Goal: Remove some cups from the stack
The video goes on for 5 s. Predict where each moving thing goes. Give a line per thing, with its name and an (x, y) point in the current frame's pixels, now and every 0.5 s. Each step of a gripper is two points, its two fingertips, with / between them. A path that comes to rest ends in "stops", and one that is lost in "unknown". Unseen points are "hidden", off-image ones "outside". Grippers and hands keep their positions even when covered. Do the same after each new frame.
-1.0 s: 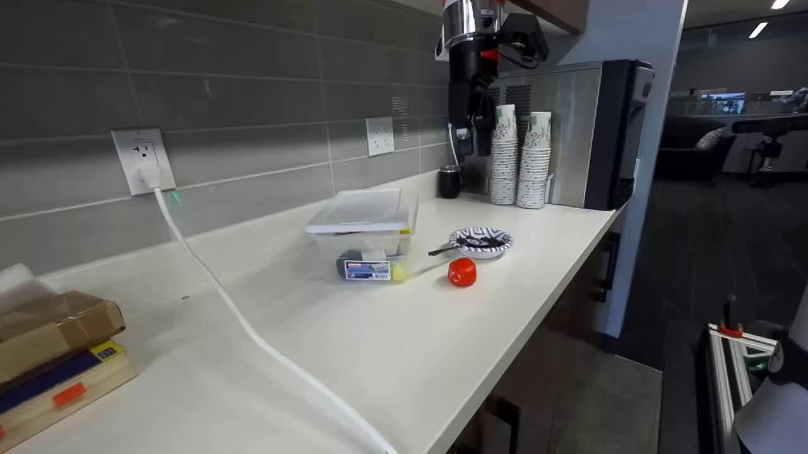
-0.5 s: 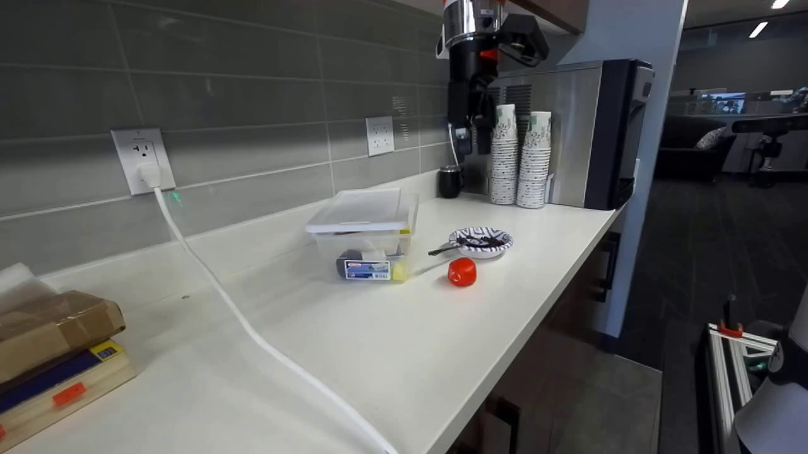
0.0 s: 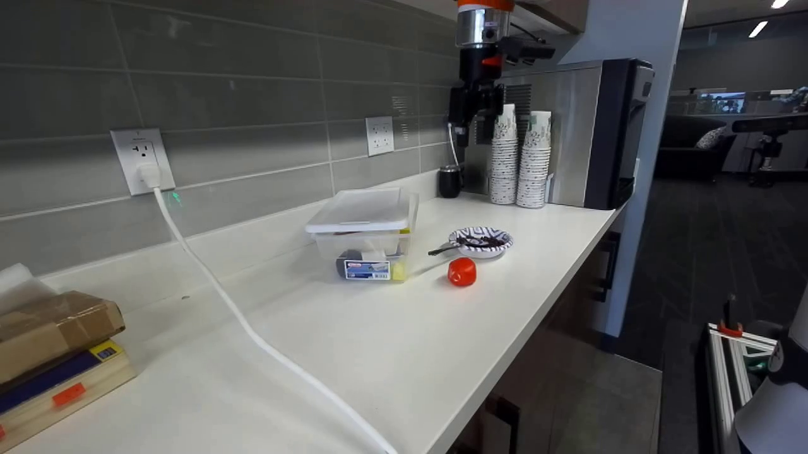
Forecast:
gripper: (487, 140)/(464, 147) (513, 120)/(485, 130) (536, 107)/(503, 115) (555, 101)/(521, 106) (579, 80)/(547, 83) (591, 97)/(564, 96) (575, 107)/(552, 103) (569, 112)/(546, 108) (562, 116)/(546, 112) (555, 113)/(552, 113) (553, 111)/(552, 111)

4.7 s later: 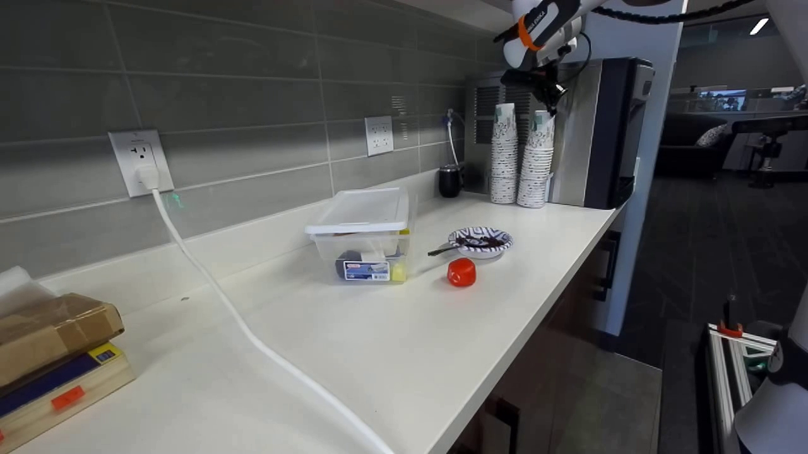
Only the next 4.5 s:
nested patterned paper cups: (542, 131) (535, 116) (528, 101) (536, 93) (543, 86) (536, 84) (529, 87) (527, 121) (526, 155) (525, 178)
gripper: (555, 113)/(553, 113) (549, 105)/(548, 104) (544, 81)/(543, 81) (547, 78)/(546, 78) (557, 53)/(556, 53) (547, 16)/(546, 16) (545, 58)/(543, 58) (568, 81)/(567, 82) (549, 129)/(548, 129) (537, 167)/(536, 167)

